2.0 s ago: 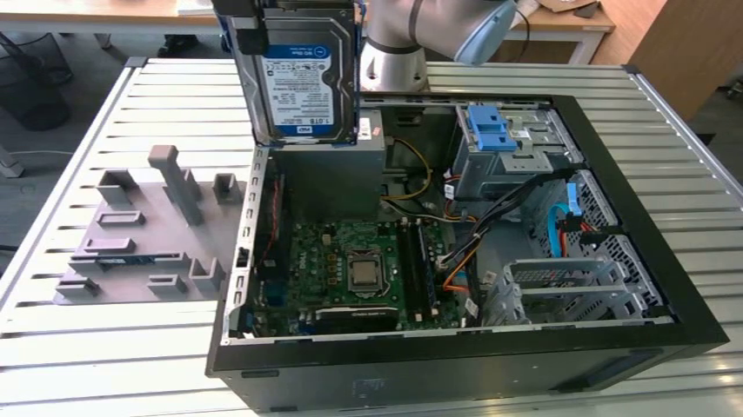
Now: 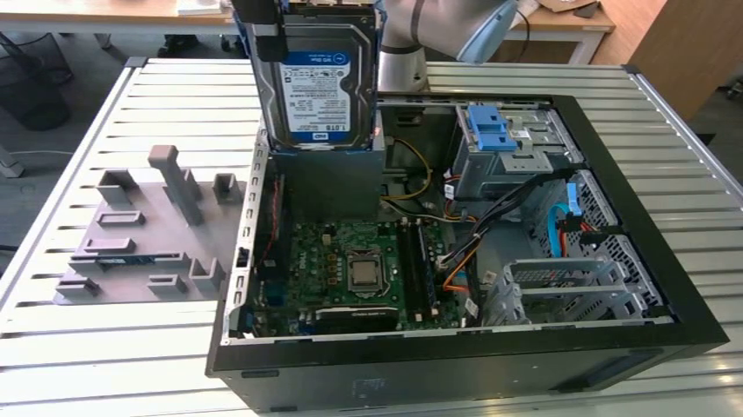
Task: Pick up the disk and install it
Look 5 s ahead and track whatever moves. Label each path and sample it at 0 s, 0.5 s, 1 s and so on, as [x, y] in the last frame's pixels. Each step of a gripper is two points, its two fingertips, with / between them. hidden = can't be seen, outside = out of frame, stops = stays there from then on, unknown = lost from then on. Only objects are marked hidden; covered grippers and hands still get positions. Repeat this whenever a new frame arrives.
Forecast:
hard disk in blue caddy: [317, 80] [321, 82] [325, 84] [332, 85] [339, 86] [345, 86] [352, 87] [358, 87] [365, 88] [372, 88] [380, 89]
gripper: [280, 44]/[277, 61] [283, 47]/[281, 64] [289, 48]/[287, 66] [296, 49]/[294, 66] [303, 49]/[301, 67] [309, 49]/[308, 67] [315, 50]/[314, 67] [322, 50]/[321, 67] [329, 50]/[329, 68] [336, 51]/[336, 68] [343, 51]/[343, 69]

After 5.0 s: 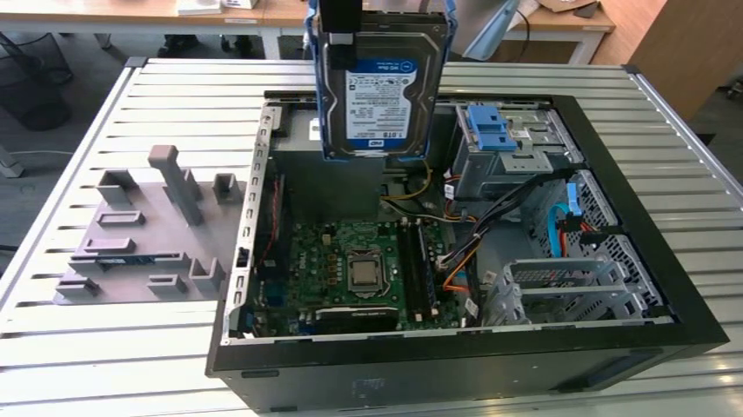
hard disk in blue caddy: [380, 89] [385, 91] [390, 92] [395, 94] [395, 94] [396, 95] [396, 96] [397, 98] [397, 99] [398, 102] [398, 106]
gripper: [343, 51]/[343, 69] [350, 52]/[351, 70] [355, 55]/[356, 72] [359, 56]/[360, 74] [360, 57]/[361, 75] [360, 57]/[361, 75] [360, 57]/[361, 75] [361, 57]/[362, 75] [361, 60]/[362, 78] [361, 64]/[362, 83] [362, 67]/[363, 86]

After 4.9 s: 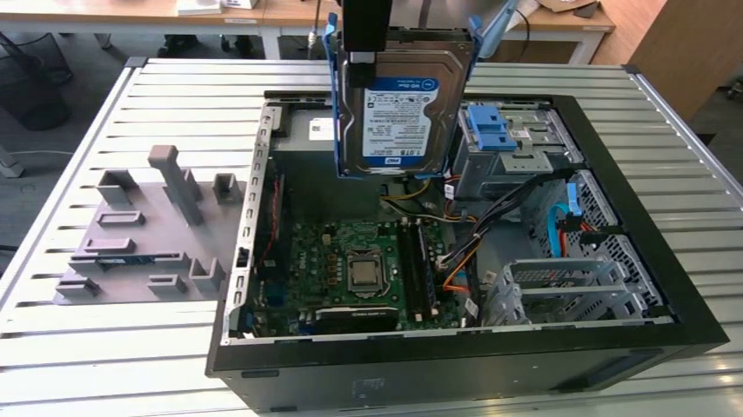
hard disk in blue caddy: [398, 105] [399, 109] [401, 111] [405, 111] [414, 112] [418, 114] [421, 116] [423, 122] [425, 126] [428, 130] [431, 133]
gripper: [361, 67]/[363, 86] [362, 70]/[363, 90] [362, 72]/[363, 91] [366, 72]/[368, 92] [377, 72]/[379, 92] [383, 73]/[385, 92] [384, 74]/[387, 94] [385, 79]/[388, 99] [387, 86]/[390, 107] [391, 91]/[393, 112] [394, 92]/[397, 114]

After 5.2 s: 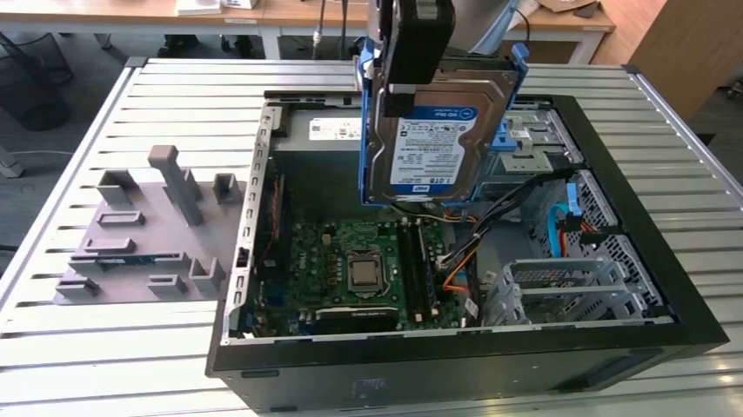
hard disk in blue caddy: [432, 134] [433, 138] [434, 144] [437, 153] [446, 155] [455, 157] [463, 160] [465, 165] [467, 169] [469, 173] [470, 175]
gripper: [394, 92]/[397, 114] [394, 95]/[398, 116] [396, 101]/[399, 124] [397, 110]/[401, 134] [406, 114]/[410, 138] [417, 116]/[422, 139] [425, 117]/[430, 141] [427, 121]/[433, 145] [430, 127]/[435, 152] stops

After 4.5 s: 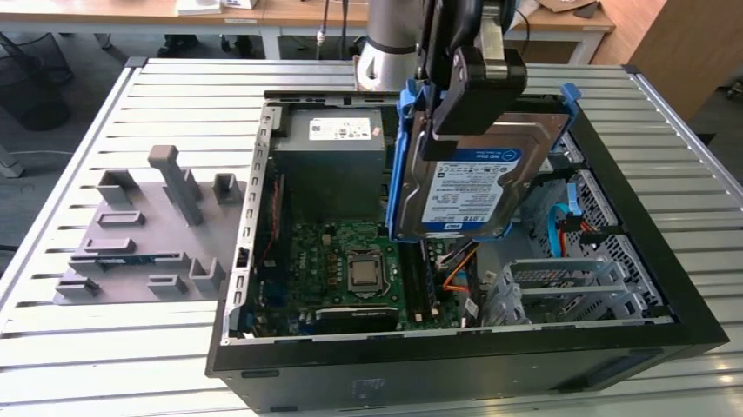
hard disk in blue caddy: [469, 173] [470, 175] [473, 178] [480, 183] [488, 188] [496, 193] [505, 194] [510, 196] [513, 198] [517, 200] [522, 202]
gripper: [431, 130]/[436, 155] [431, 130]/[437, 155] [432, 134]/[437, 160] [435, 141]/[441, 167] [444, 146]/[451, 173] [456, 150]/[463, 177] [467, 151]/[475, 179] [470, 151]/[479, 179] [474, 154]/[483, 182] [482, 157]/[491, 185] [490, 161]/[500, 189]

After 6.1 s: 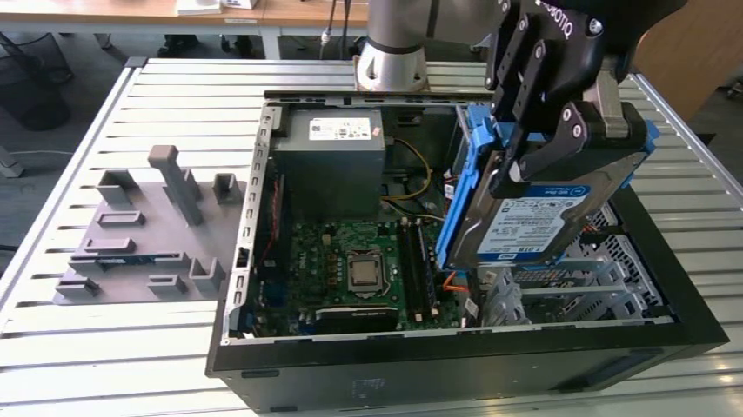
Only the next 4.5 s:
hard disk in blue caddy: [532, 205] [540, 206] [547, 208] [555, 209] [563, 209] [570, 210] [577, 211] [582, 211] [587, 212] [592, 212]
gripper: [495, 162]/[505, 190] [497, 163]/[507, 191] [508, 164]/[518, 192] [520, 166]/[531, 194] [528, 167]/[539, 195] [535, 168]/[548, 196] [544, 169]/[557, 197] [553, 170]/[566, 197] [557, 170]/[571, 197] [561, 170]/[574, 198]

